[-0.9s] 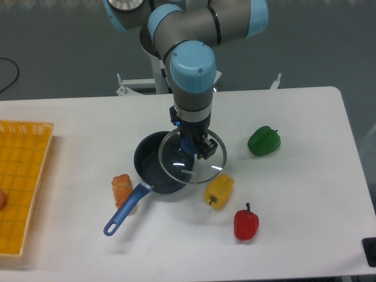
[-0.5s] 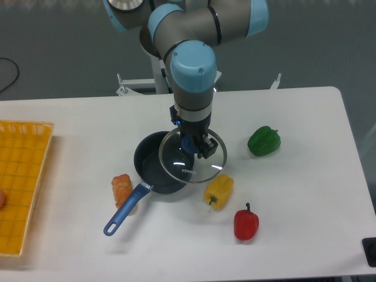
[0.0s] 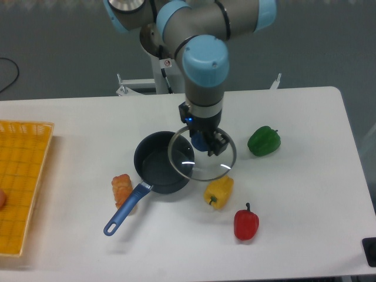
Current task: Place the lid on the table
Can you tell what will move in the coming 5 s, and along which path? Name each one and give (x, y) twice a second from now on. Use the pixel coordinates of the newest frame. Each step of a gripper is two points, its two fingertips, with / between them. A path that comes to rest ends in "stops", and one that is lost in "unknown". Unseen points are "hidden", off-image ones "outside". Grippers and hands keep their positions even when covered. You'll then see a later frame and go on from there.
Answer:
glass lid with blue knob: (202, 153) (225, 155) (244, 163) (261, 173) (269, 179) (271, 183) (270, 184) (269, 185) (267, 186) (265, 186) (264, 187)
gripper: (207, 152)/(193, 138) (231, 150)/(216, 137) (255, 160)/(238, 148) (268, 172)/(251, 160) (281, 177)/(265, 166) (282, 182)/(265, 171) (277, 184)/(262, 173) (277, 184)/(262, 173) (276, 185)/(261, 173) (274, 185)/(258, 173) (273, 186)/(257, 174)

